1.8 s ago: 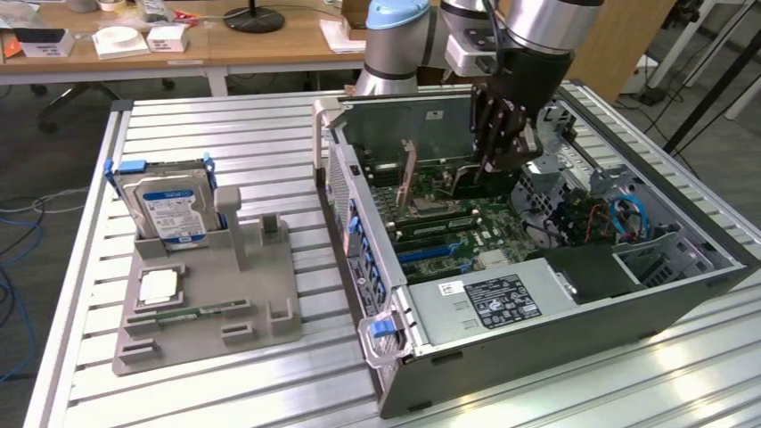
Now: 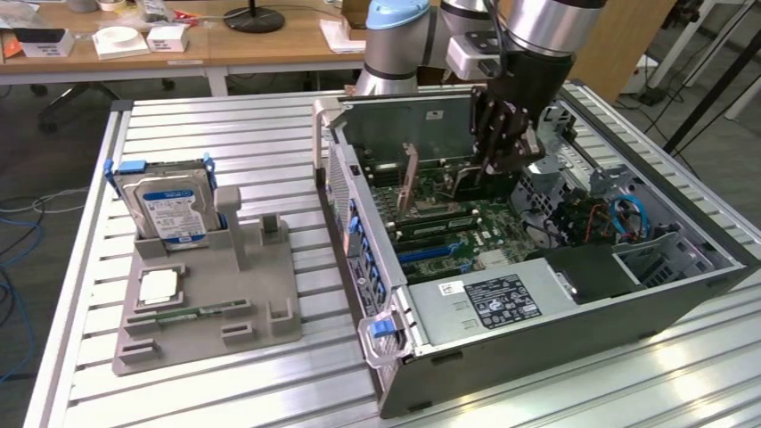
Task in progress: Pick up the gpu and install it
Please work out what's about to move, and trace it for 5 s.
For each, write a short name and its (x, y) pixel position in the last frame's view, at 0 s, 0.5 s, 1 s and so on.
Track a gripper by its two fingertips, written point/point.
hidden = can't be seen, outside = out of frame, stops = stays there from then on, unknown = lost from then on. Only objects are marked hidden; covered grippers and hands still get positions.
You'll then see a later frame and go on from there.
graphics card with metal bracket: (460, 183) (461, 187) (461, 189) (460, 191) (457, 194) (453, 200) (450, 205) stops
gripper: (475, 175)/(480, 184) (476, 179)/(481, 187) (475, 181)/(480, 190) (475, 181)/(480, 190) (472, 186)/(477, 195) (468, 191)/(473, 200) (465, 196)/(470, 205) stops

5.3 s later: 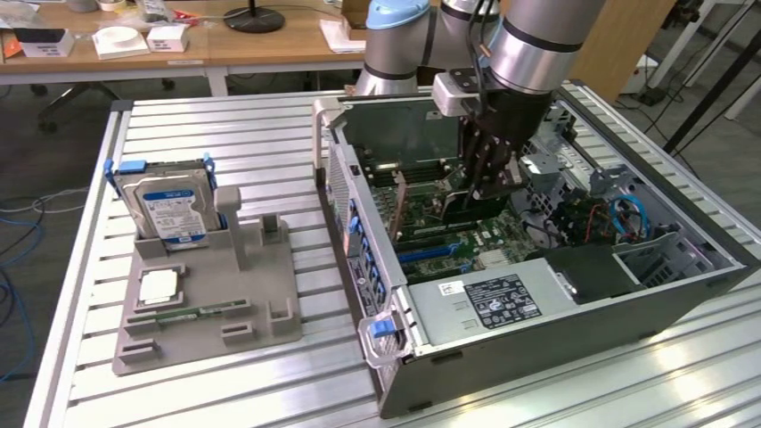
graphics card with metal bracket: (448, 209) (448, 209) (448, 210) (446, 212) (445, 214) (443, 216) (440, 220) (438, 223) (435, 226) stops
gripper: (464, 199)/(468, 208) (464, 199)/(468, 208) (464, 199)/(468, 208) (464, 199)/(468, 208) (462, 201)/(466, 210) (456, 207)/(460, 216) (449, 211)/(453, 220) (448, 213)/(452, 222) (449, 216)/(454, 226) stops

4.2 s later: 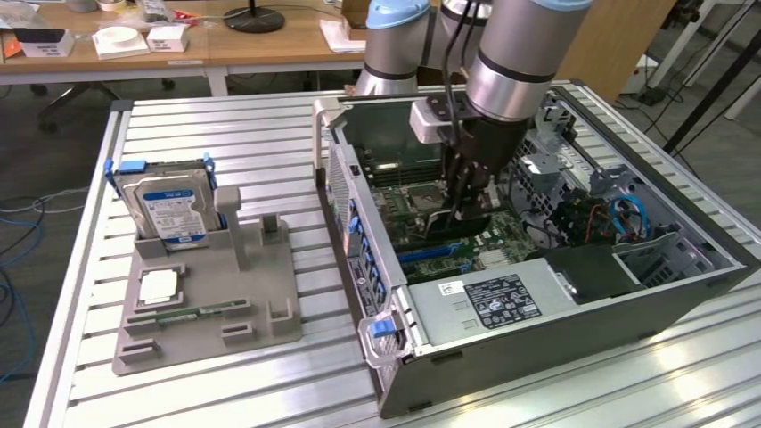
gripper: (448, 217)/(452, 226) (445, 218)/(449, 227) (445, 218)/(449, 227) (445, 219)/(449, 228) (445, 219)/(449, 228) (444, 221)/(448, 230) (442, 223)/(447, 232) (440, 226)/(444, 235) stops

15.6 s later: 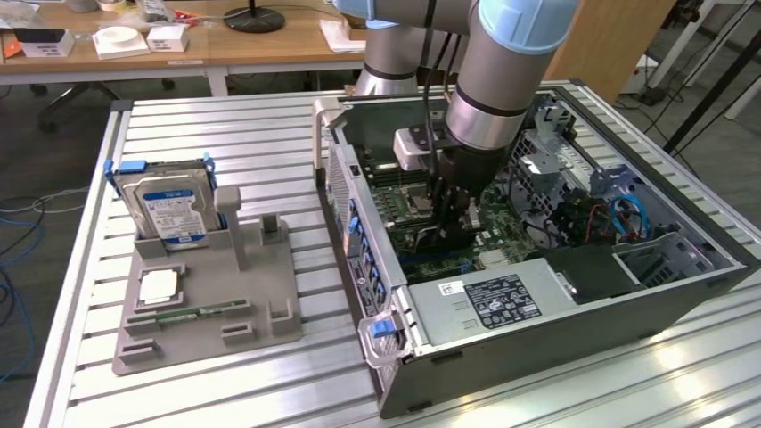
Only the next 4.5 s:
gripper: (434, 234)/(438, 243) (434, 235)/(438, 244) (432, 237)/(436, 246) (432, 237)/(436, 246) (431, 235)/(436, 248) (429, 229)/(439, 253) (428, 226)/(441, 255) (430, 219)/(443, 249) (432, 213)/(445, 243) (433, 207)/(447, 237)

